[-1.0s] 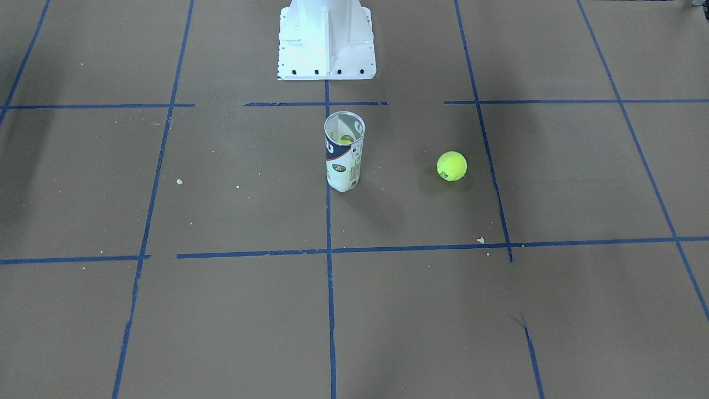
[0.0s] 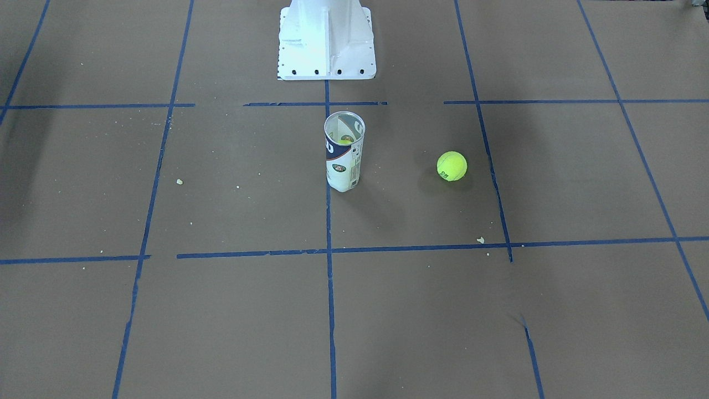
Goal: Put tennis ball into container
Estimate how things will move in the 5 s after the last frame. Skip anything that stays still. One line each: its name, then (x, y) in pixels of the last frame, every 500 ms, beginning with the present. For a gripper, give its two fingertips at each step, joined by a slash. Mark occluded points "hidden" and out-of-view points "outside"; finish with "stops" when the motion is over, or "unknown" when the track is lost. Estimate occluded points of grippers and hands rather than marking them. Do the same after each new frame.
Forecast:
yellow-green tennis ball: (452, 166) (452, 166) (452, 166) (452, 166) (452, 166) (452, 166) (452, 166) (452, 160) (453, 153) (453, 145) (430, 126)
robot's left gripper: outside outside (667, 165)/(623, 162) (567, 171)/(527, 170) (502, 171)/(465, 175) (478, 167)/(442, 173) (471, 168)/(437, 174) (469, 167)/(435, 173) (460, 167)/(436, 171) (461, 153)/(436, 156) (460, 130)/(432, 135)

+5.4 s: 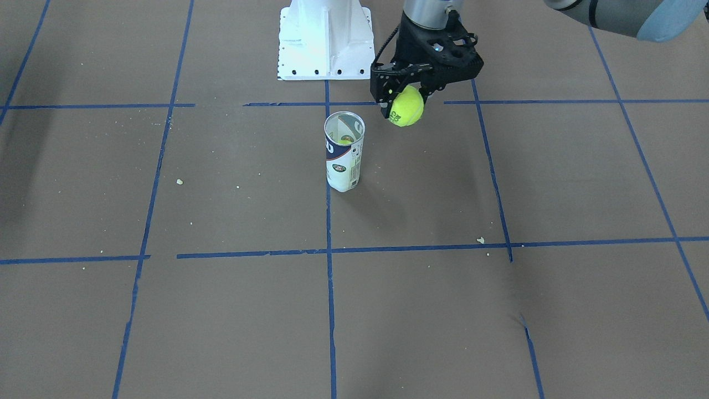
yellow-green tennis ball: (404, 106) (361, 113) (345, 124) (343, 133) stops
robot's left gripper: (417, 112)/(387, 119) (362, 118)/(332, 127) (359, 119)/(328, 129) (365, 111)/(322, 123) (420, 116)/(373, 120) (600, 171)/(547, 163) outside outside outside stops

